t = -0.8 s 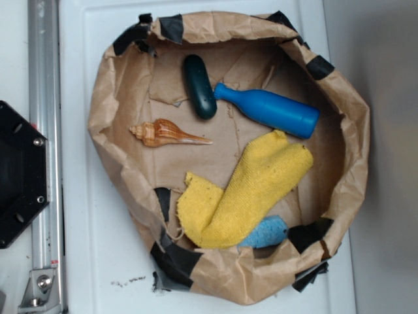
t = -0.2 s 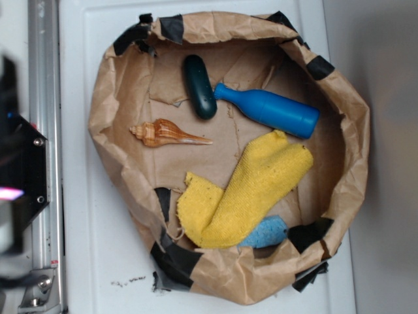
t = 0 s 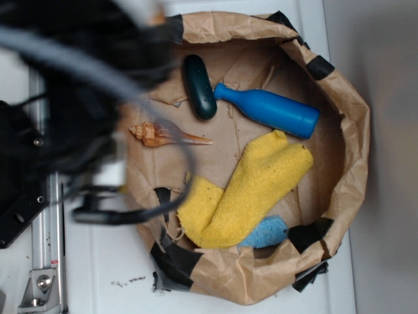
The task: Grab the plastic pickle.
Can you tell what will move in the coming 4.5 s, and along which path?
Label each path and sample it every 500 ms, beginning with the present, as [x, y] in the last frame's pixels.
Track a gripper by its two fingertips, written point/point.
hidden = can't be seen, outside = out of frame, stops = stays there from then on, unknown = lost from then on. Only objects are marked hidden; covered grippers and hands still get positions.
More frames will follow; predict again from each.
dark green plastic pickle: [199, 87] [199, 87] hidden hidden hidden hidden hidden [202, 98] [205, 98] [212, 112]
orange spiral seashell: [166, 133] [166, 133] [166, 133] [166, 133] hidden hidden hidden [169, 137] [171, 137] [179, 158]
black robot gripper: [88, 111]/[127, 101] [199, 77]/[238, 99] [174, 110]/[227, 115] [173, 111]/[226, 115] [168, 115]/[221, 116] [164, 119]/[216, 118] [170, 111]/[218, 107] [180, 102]/[221, 95] [185, 102]/[219, 94] [178, 105]/[215, 90]

